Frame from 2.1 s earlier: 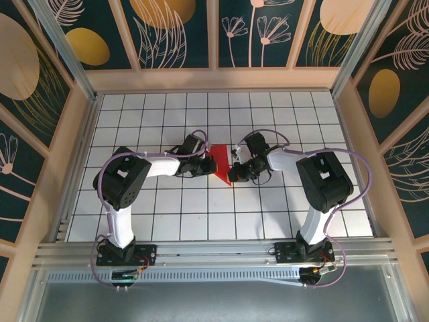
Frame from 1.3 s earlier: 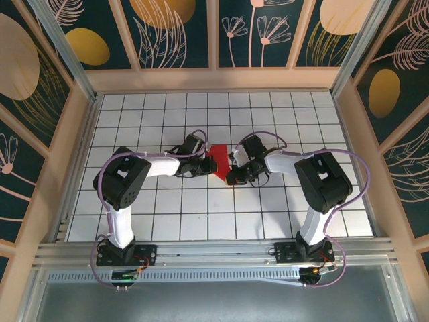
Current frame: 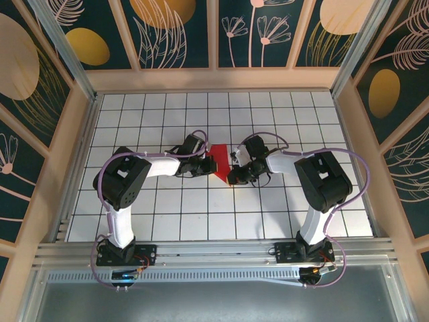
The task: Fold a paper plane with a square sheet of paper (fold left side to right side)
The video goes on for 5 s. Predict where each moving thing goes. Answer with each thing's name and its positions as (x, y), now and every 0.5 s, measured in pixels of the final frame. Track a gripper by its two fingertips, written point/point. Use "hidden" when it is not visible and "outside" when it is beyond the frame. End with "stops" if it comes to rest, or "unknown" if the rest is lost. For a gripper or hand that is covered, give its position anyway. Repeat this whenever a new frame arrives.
robot's left gripper: (215, 169)/(215, 169) (215, 169)/(215, 169) (212, 164)/(213, 164) (222, 170)/(222, 170) (224, 173)/(224, 173) (225, 175)/(225, 175) (224, 176)/(224, 176) (223, 175)/(224, 175) (214, 171)/(215, 171) (206, 166)/(207, 166) (196, 161)/(197, 161)

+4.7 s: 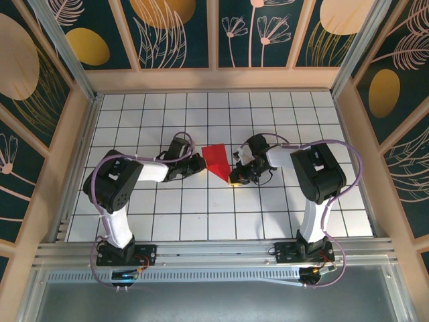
robot's left gripper: (204, 165)/(204, 165) (201, 159)/(201, 159) (220, 167)/(220, 167) (218, 170)/(218, 170) (218, 169)/(218, 169) (218, 169)/(218, 169) (218, 168)/(218, 168) (215, 152)/(221, 151) (181, 154)/(189, 150) stops
robot's right gripper: (230, 184)/(230, 184) (229, 184)/(230, 184) (230, 184)/(230, 184) (228, 184)/(228, 184) (225, 178)/(225, 178) (225, 178)/(225, 178) (231, 184)/(231, 184) (237, 159)/(242, 160) (221, 153)/(229, 151) (223, 158)/(228, 156) (224, 158)/(228, 157)

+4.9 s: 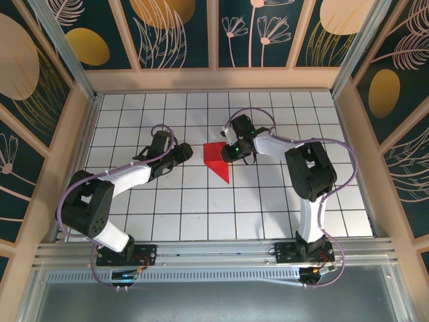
robot's left gripper: (180, 155)/(189, 150) (180, 155)/(189, 150) (181, 155)/(190, 151) (186, 154)/(195, 150) (195, 154)/(203, 148) (202, 152)/(209, 147) (208, 150)/(213, 146) (211, 148)/(212, 148) (209, 145)/(209, 145) stops
robot's right gripper: (224, 158)/(228, 157) (220, 157)/(227, 155) (222, 164)/(227, 162) (226, 160)/(226, 160) (230, 158)/(230, 158) (230, 156)/(230, 156) (230, 155)/(230, 155) (230, 155)/(232, 155) (231, 146)/(238, 143) (217, 168)/(228, 162) (219, 167)/(230, 162)

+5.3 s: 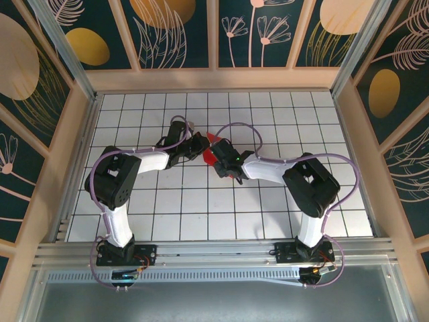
red folded paper: (218, 154) (217, 156) (214, 158) (212, 160) (210, 162) stops
robot's left gripper: (209, 144)/(209, 144) (207, 144)/(210, 142) (181, 139)/(188, 133) (173, 156)/(180, 150) (188, 161)/(195, 157) (195, 162)/(201, 157) (202, 159)/(208, 155) (206, 159)/(212, 155) stops
robot's right gripper: (221, 167)/(229, 163) (225, 165)/(225, 165) (224, 166)/(224, 166) (225, 167)/(225, 167) (221, 171)/(221, 171) stops

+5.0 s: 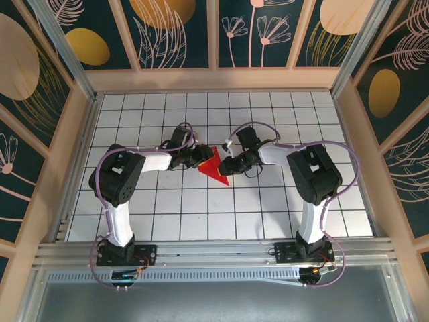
robot's left gripper: (206, 160)/(213, 156) (206, 160)/(213, 156) (206, 160)/(213, 156) (206, 160)/(213, 156) (206, 160)/(213, 156) (206, 160)/(213, 156) (206, 160)/(213, 156) (206, 160)/(213, 156) (205, 159)/(212, 154) (205, 152)/(210, 149) (214, 154)/(217, 153)
robot's right gripper: (219, 173)/(223, 173) (221, 161)/(226, 161) (218, 165)/(222, 166) (218, 167)/(221, 167) stops

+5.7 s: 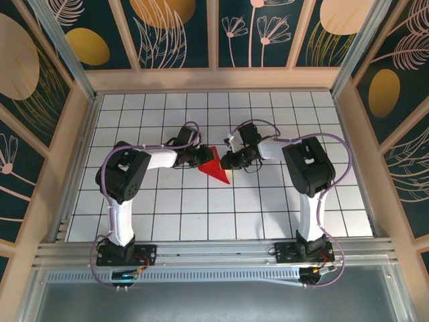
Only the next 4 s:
robot's left gripper: (211, 159)/(213, 158) (211, 157)/(214, 156) (206, 151)/(211, 149) (204, 156)/(209, 153) (203, 161)/(207, 158) (203, 160)/(208, 158) (203, 160)/(208, 157) (209, 154)/(211, 154) (212, 157)/(213, 157)

